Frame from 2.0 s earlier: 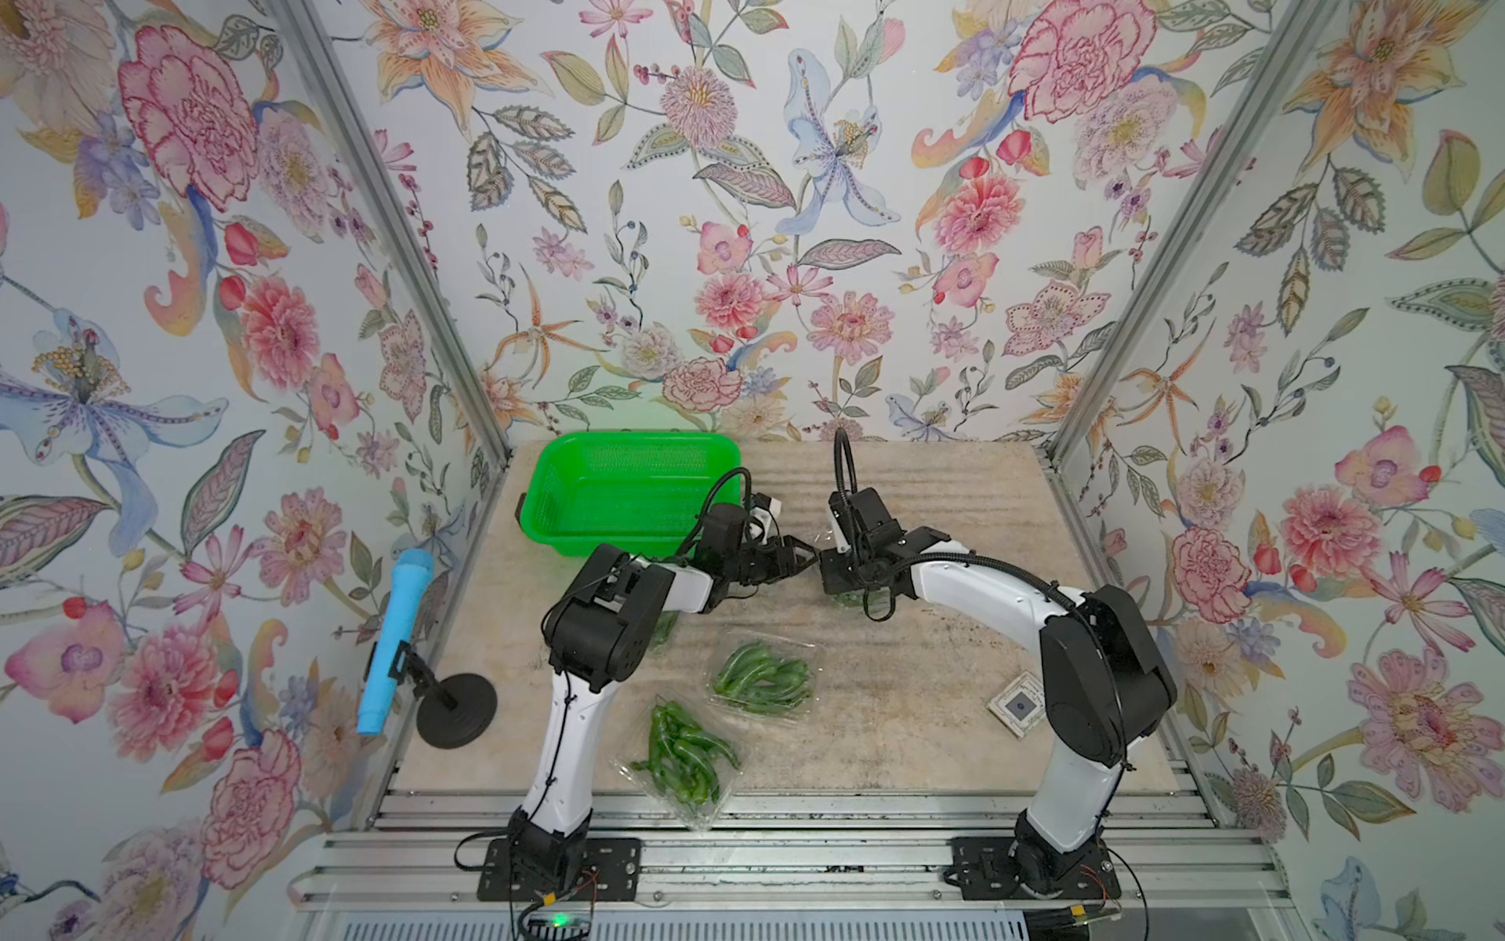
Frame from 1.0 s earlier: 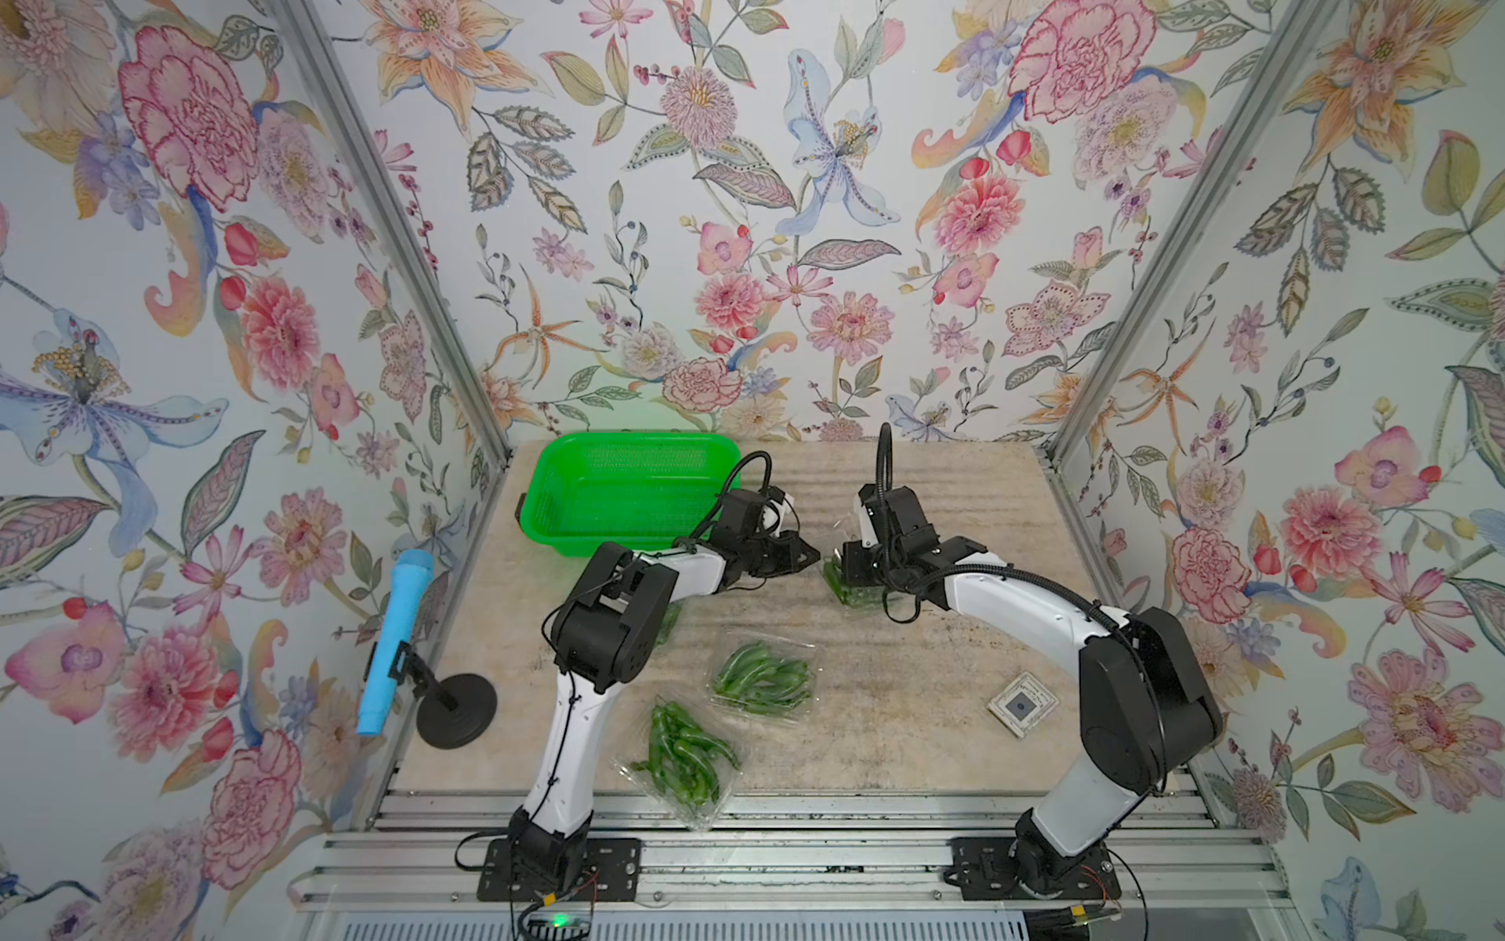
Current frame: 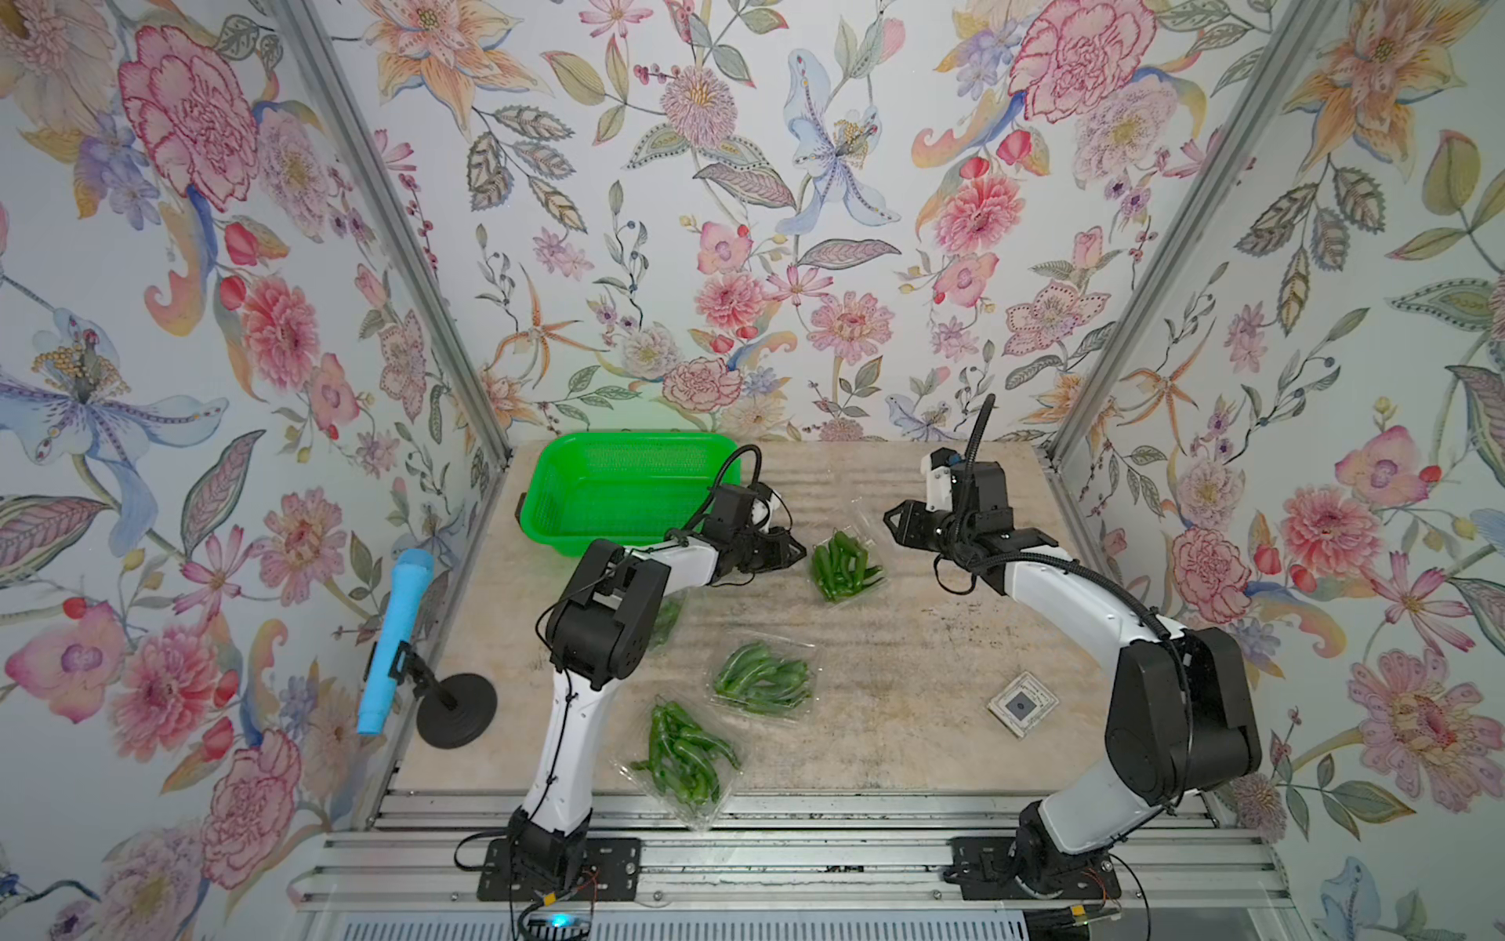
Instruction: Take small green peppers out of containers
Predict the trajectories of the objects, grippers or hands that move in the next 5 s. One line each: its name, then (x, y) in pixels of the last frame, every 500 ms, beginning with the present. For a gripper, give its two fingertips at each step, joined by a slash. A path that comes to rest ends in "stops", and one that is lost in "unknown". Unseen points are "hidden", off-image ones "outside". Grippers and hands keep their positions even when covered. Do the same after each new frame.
small green pepper: (837, 565) (828, 569) (825, 567) (825, 567) (825, 567) (825, 567) (825, 567) (808, 548) (756, 491) (713, 494) hidden
robot's left gripper: (796, 552)/(804, 551) (787, 552)/(801, 549) (787, 540)/(801, 537) (787, 524)/(804, 520) (742, 495)/(762, 492) (697, 512)/(715, 506) (681, 503)/(700, 497) (678, 504)/(696, 498) (656, 495)/(674, 488) (643, 525)/(661, 516) (672, 523)/(695, 519)
robot's right gripper: (884, 517)/(900, 520) (886, 514)/(908, 520) (889, 533)/(914, 537) (860, 530)/(890, 522) (817, 538)/(839, 531) (813, 556)/(832, 550) (811, 560)/(824, 556) (814, 552)/(822, 550) (767, 475)/(776, 471) (706, 477)/(714, 475) (706, 466)/(726, 459)

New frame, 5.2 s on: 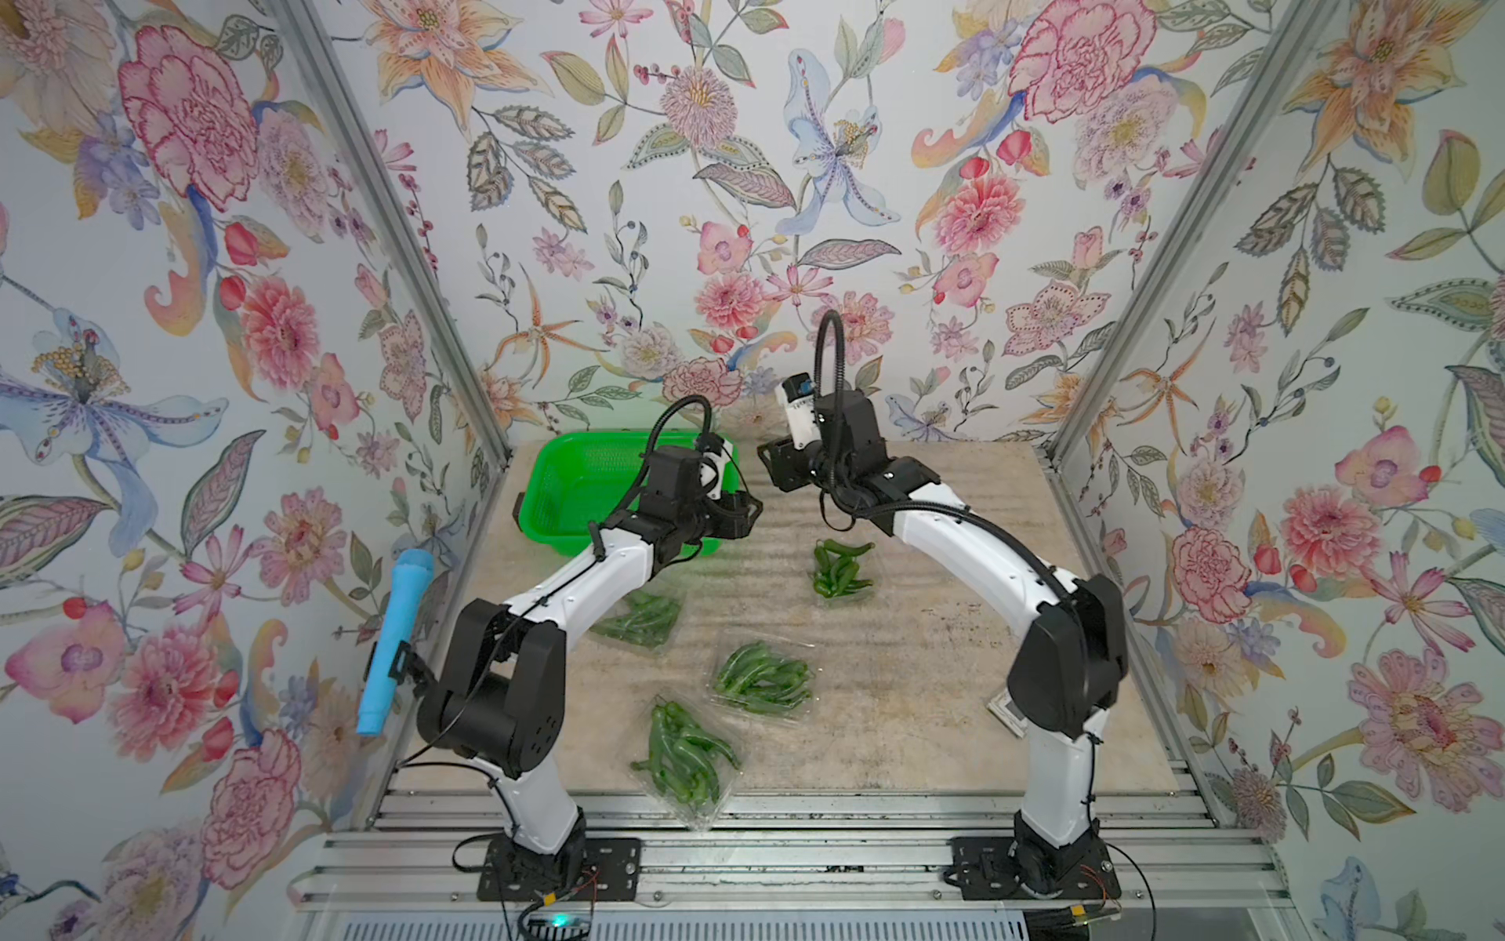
small green pepper: (844, 555) (841, 555) (838, 555) (833, 558) (826, 563) (823, 557) (796, 527) (698, 495) hidden (680, 494) (680, 494)
small green pepper: (844, 586) (839, 587) (834, 588) (830, 590) (824, 590) stops
robot's left gripper: (734, 505)/(761, 507) (791, 532)/(817, 537) (810, 547)/(835, 552) (805, 549)/(827, 553) (806, 552)/(819, 554) (806, 548)/(815, 550) (788, 508)/(797, 509) (667, 457)/(676, 455) (668, 483)/(695, 481) (802, 541)/(829, 552) (792, 560)/(817, 570)
robot's right gripper: (762, 451)/(787, 443) (915, 542)/(942, 545) (919, 565)/(944, 570) (929, 566)/(954, 572) (930, 564)/(955, 569) (927, 563)/(951, 569) (900, 551)/(924, 554) (855, 552)/(879, 552) (855, 552)/(880, 553) (904, 601)/(929, 607) (900, 607)/(928, 615)

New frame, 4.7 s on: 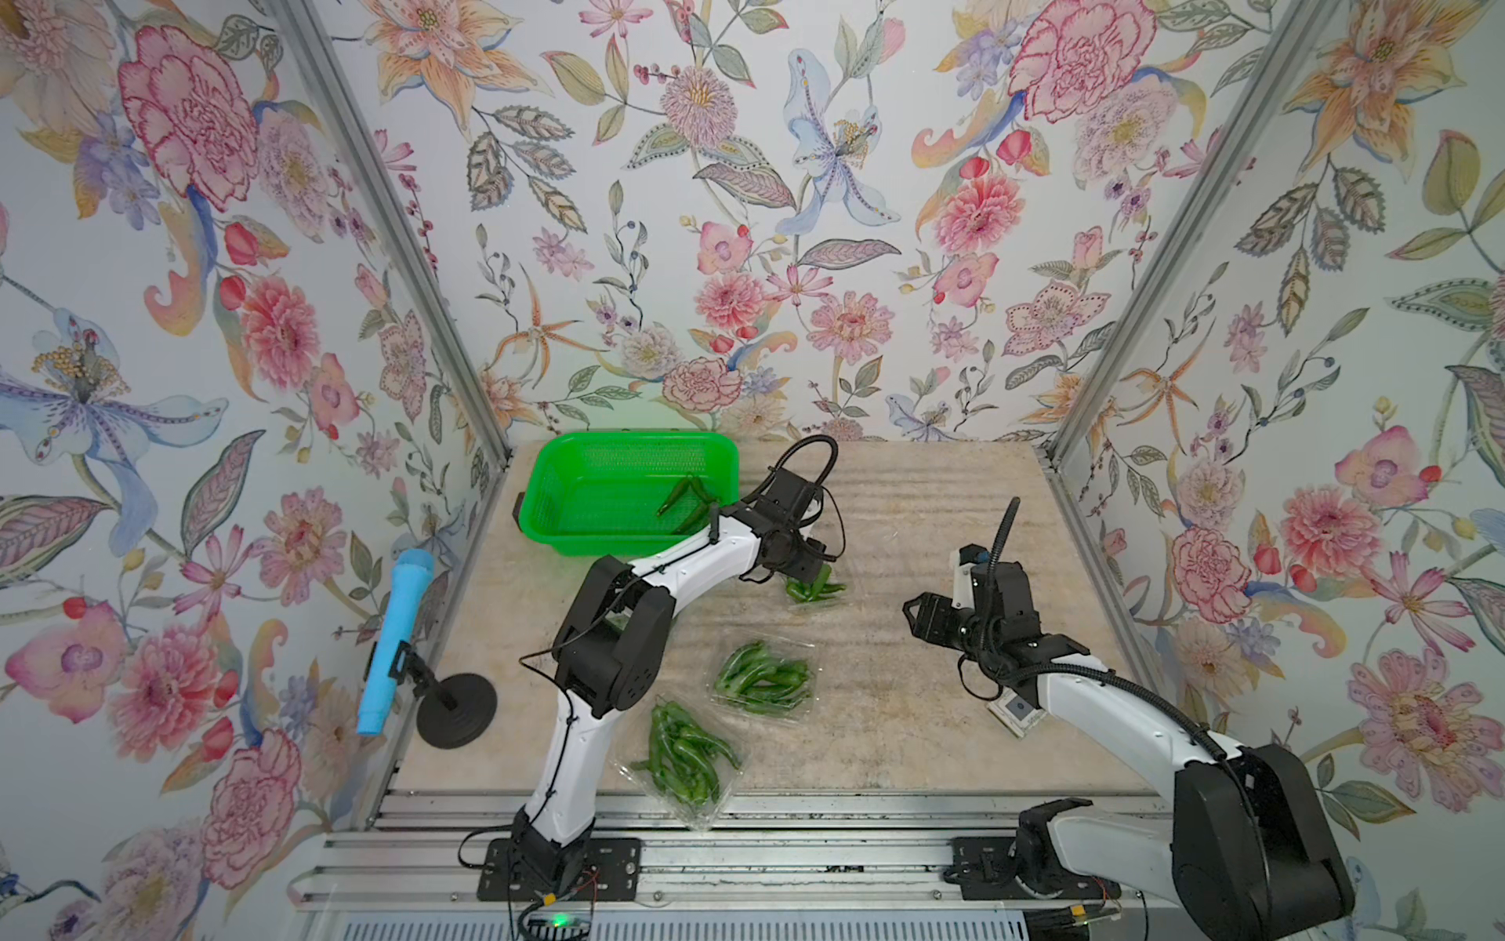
small green pepper: (814, 576) (810, 578) (809, 575) (809, 569) (726, 507) (623, 508) stops
robot's left gripper: (792, 555)/(818, 566) (794, 561)/(817, 570) (794, 563)/(809, 568) (796, 563)/(803, 565) (733, 482)/(742, 483) (640, 485)/(666, 483) (741, 501)/(768, 511) (777, 549)/(800, 568) (778, 557)/(796, 579) (785, 563)/(800, 585) (790, 567)/(799, 581)
robot's right gripper: (905, 607)/(933, 615) (899, 607)/(926, 615) (898, 607)/(925, 615) (875, 581)/(903, 586) (818, 519)/(844, 522) (769, 509)/(792, 512) (842, 540)/(869, 543) (891, 587)/(920, 592) (898, 591)/(927, 597) stops

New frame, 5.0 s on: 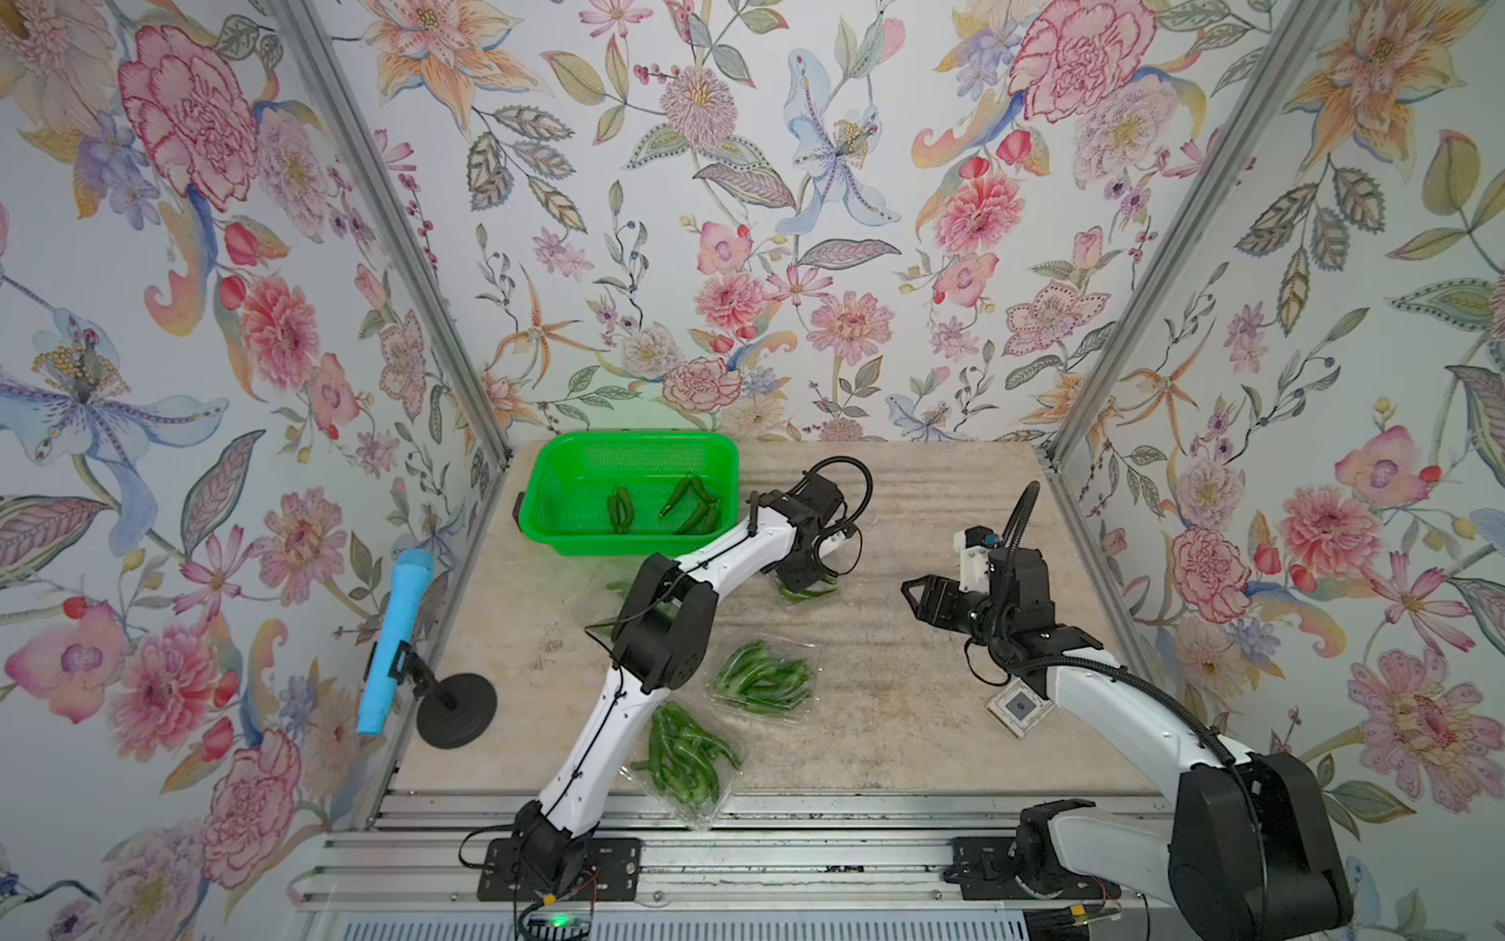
clear plastic clamshell container: (804, 569) (807, 567) (811, 561) (811, 560) (811, 560) (811, 560) (825, 560) (884, 560) (892, 560) stops
small green pepper: (804, 590) (811, 581) (803, 551) (751, 510) (671, 475) (655, 510) hidden hidden (651, 518) stops
robot's left gripper: (790, 567)/(799, 581) (795, 564)/(800, 572) (794, 534)/(799, 541) (726, 466)/(733, 473) (648, 437)/(662, 443) (648, 465)/(671, 471) (689, 533)/(714, 536) (712, 576)/(737, 578) (708, 593)/(735, 595) (703, 620)/(731, 623) (714, 638)/(738, 642)
robot's right gripper: (904, 587)/(932, 594) (901, 582)/(928, 589) (887, 549)/(914, 554) (830, 503)/(855, 506) (781, 514)/(805, 516) (766, 558)/(790, 558) (815, 576)/(842, 577) (914, 576)/(945, 581) (961, 558)/(997, 570) (833, 627)/(862, 635) (804, 671)/(833, 680)

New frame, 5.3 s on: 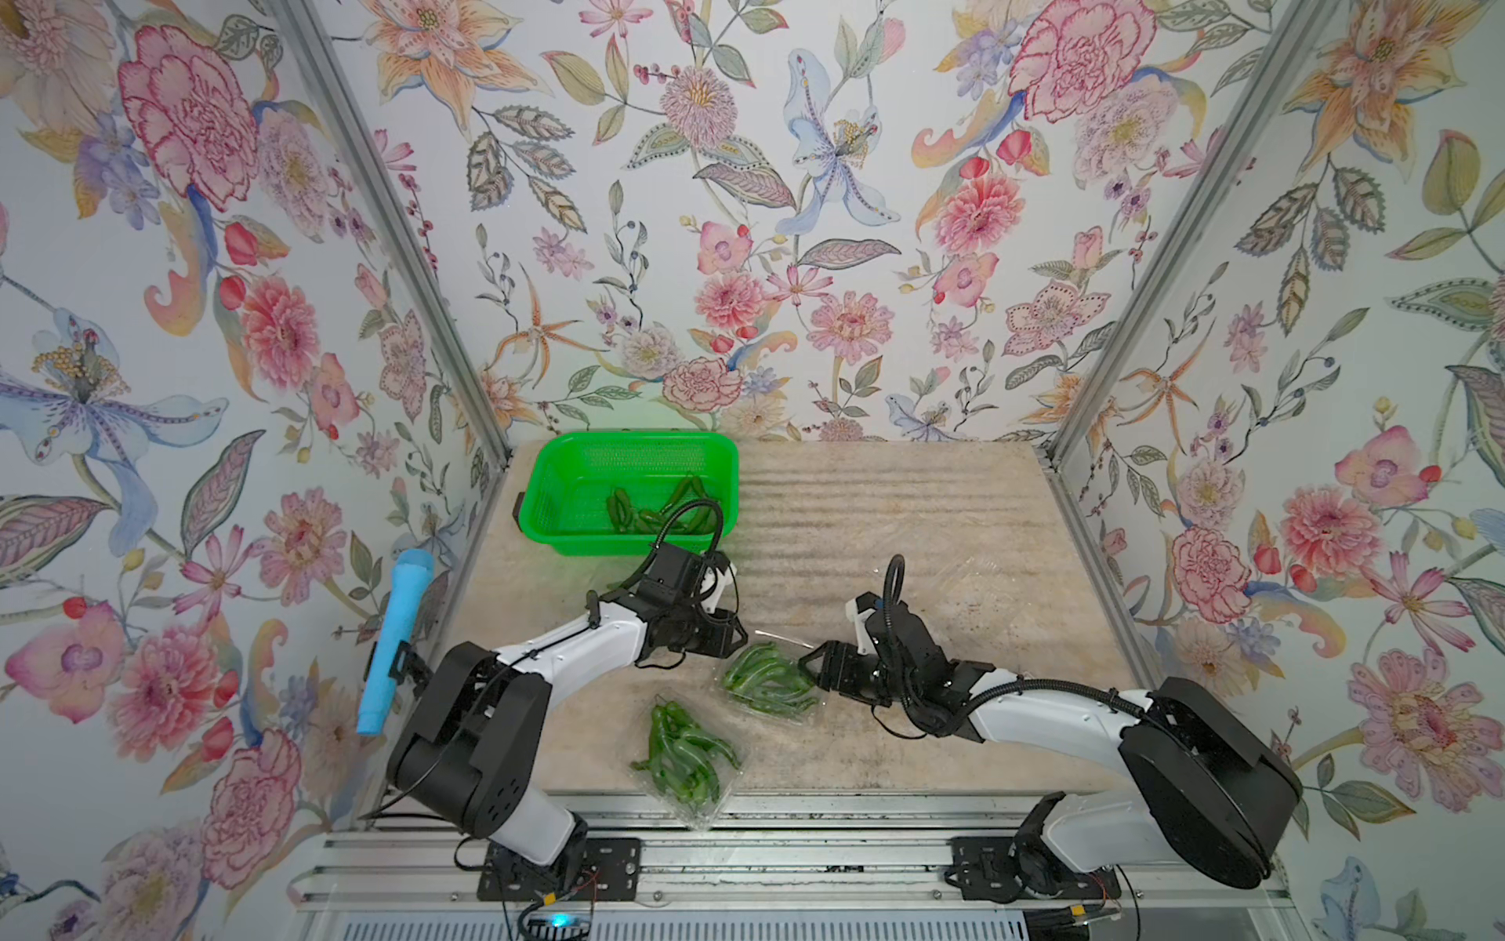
clear container full of green peppers: (771, 678) (797, 630) (818, 574) stops
robot's left gripper: (731, 638)/(747, 640) (777, 578)/(790, 580) (800, 516)/(820, 518) (749, 532)/(771, 531) (764, 591)/(782, 587) (769, 582)/(784, 577) stops
robot's right gripper: (801, 664)/(826, 674) (828, 633)/(850, 647) (833, 588)/(859, 603) (851, 591)/(882, 600) (849, 534)/(878, 537) (838, 538)/(863, 540) (835, 541)/(859, 543) stops

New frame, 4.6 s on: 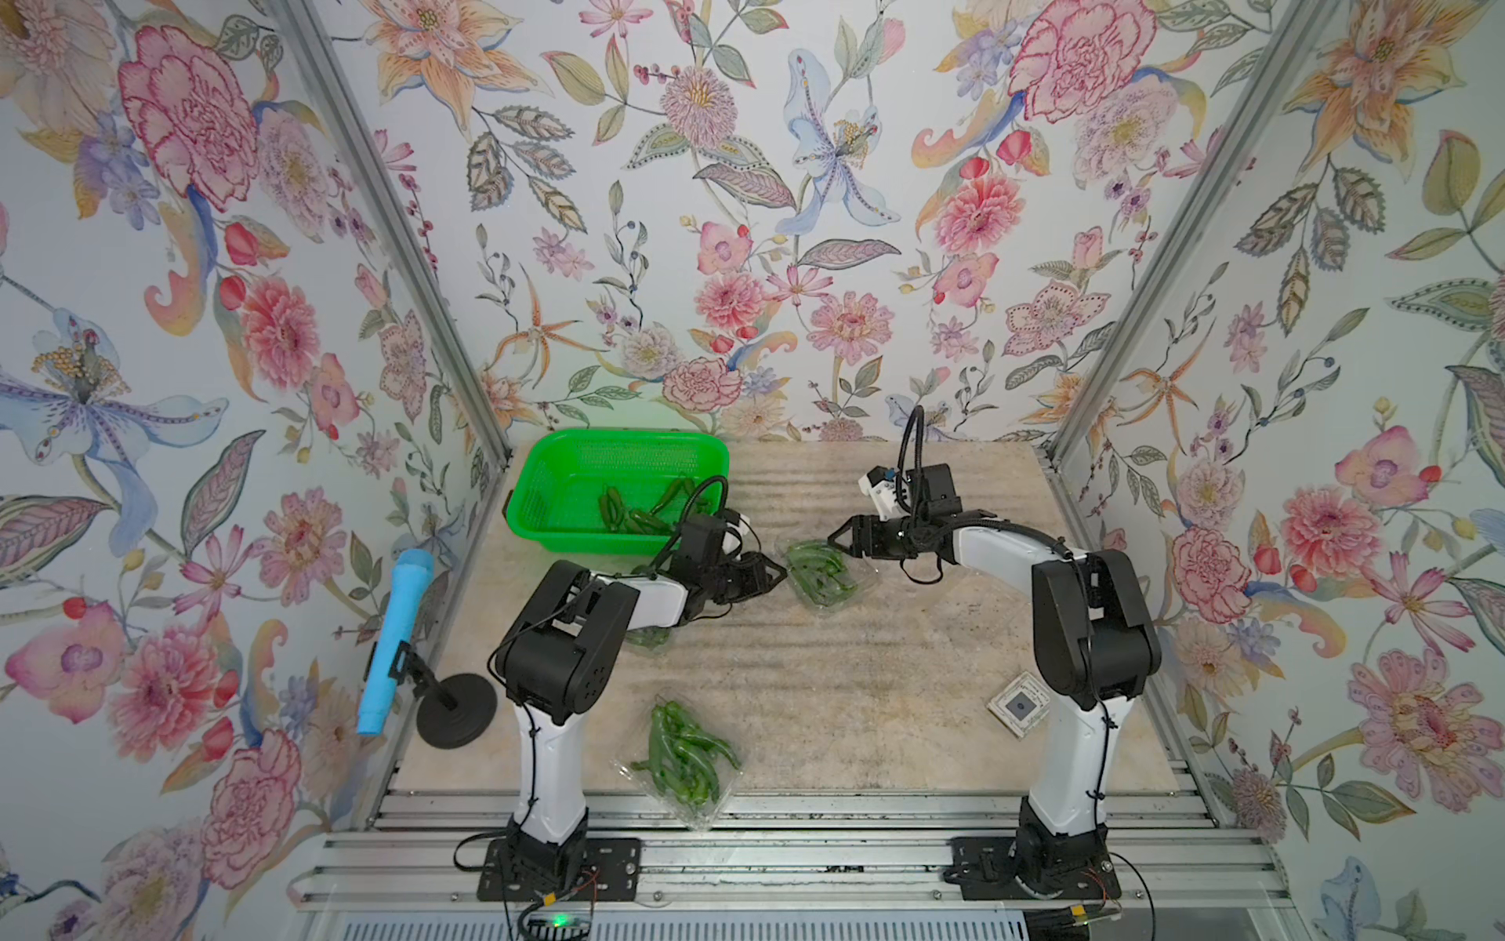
robot's left gripper: (772, 577)/(784, 572) (772, 572)/(785, 567) (772, 562)/(784, 557) (775, 557)/(785, 553) (773, 542)/(776, 541) (767, 542)/(778, 540) (775, 535)/(783, 534) (786, 537)/(789, 537) (776, 556)/(777, 556) stops
robot's right gripper: (829, 541)/(851, 544) (825, 540)/(847, 542) (816, 548)/(837, 550) (815, 550)/(836, 552) (816, 550)/(835, 552) (820, 542)/(839, 544) (823, 546)/(842, 549) (823, 548)/(841, 551) (842, 532)/(868, 533) (793, 588)/(821, 570) (781, 599)/(809, 577)

